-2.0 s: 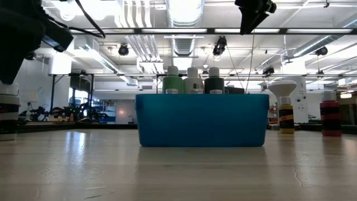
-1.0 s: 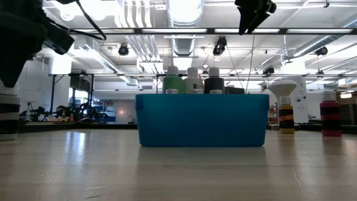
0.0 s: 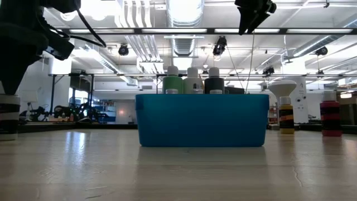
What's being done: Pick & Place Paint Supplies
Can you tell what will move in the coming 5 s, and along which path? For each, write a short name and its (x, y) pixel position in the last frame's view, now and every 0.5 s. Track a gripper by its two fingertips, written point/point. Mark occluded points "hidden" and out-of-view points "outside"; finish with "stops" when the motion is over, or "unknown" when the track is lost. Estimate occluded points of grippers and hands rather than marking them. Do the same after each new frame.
white paint bottle with black label: (7, 112) (8, 111) (10, 109) (18, 106) (25, 104) (45, 96) (75, 76) (113, 62) (148, 67) (161, 86) (166, 100)
robot's left gripper: (8, 93)/(10, 93) (8, 93)/(9, 93) (14, 91)/(11, 90) (24, 88)/(17, 86) (29, 87)/(26, 85) (42, 81)/(48, 79) (66, 66)/(75, 64) (106, 48)/(115, 44) (144, 50)/(153, 46) (150, 69)/(160, 67) (156, 82)/(166, 80)

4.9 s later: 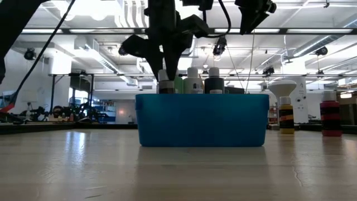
white paint bottle with black label: (167, 98) (162, 109) (161, 113) stops
robot's left gripper: (158, 80)/(167, 78) (151, 93)/(160, 93) (152, 98)/(161, 97) (153, 98)/(163, 97) (154, 95)/(164, 94) (151, 92)/(161, 91) (149, 89)/(164, 87) (146, 67)/(160, 61) (126, 46)/(137, 39) (114, 45)/(121, 38) (109, 43)/(120, 37)

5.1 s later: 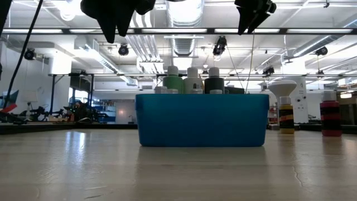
robot's left gripper: (109, 42)/(120, 36) (124, 39)/(135, 30) (127, 24)/(135, 15) (94, 18)/(101, 9) (91, 17)/(96, 6) (90, 16)/(94, 5) (90, 17)/(94, 7) (59, 12)/outside (17, 3)/outside outside outside

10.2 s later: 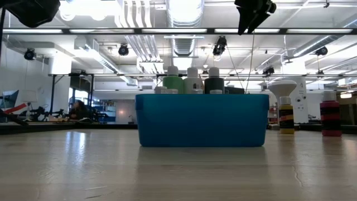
dark blue paint bottle: hidden hidden hidden hidden hidden hidden hidden hidden (4, 83) (56, 74) (107, 64)
robot's left gripper: outside outside outside outside outside outside outside outside outside/(10, 55) (54, 43)/(66, 38) (111, 38)/(122, 32)

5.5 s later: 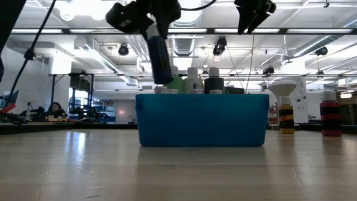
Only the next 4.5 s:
dark blue paint bottle: (159, 55) (164, 82) (164, 100) (162, 106) (161, 111) stops
robot's left gripper: (149, 45)/(159, 40) (155, 68)/(165, 64) (155, 85)/(165, 83) (152, 90)/(162, 89) (153, 93)/(164, 92) (154, 95)/(166, 94) (154, 95)/(167, 93) (153, 94)/(167, 93) (151, 94)/(170, 92) (152, 86)/(170, 83)

